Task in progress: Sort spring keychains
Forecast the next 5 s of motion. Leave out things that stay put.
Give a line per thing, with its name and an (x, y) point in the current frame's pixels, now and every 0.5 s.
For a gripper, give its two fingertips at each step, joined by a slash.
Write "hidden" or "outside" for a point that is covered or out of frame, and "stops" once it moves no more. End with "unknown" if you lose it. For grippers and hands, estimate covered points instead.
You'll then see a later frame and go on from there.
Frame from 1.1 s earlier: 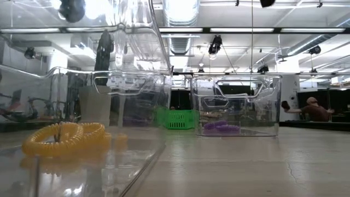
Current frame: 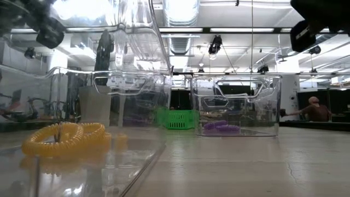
robot's left gripper: (52, 1)/outside (51, 11)/outside stops
robot's right gripper: (291, 1)/(291, 1) (297, 12)/(297, 12) (297, 17)/(297, 17) stops

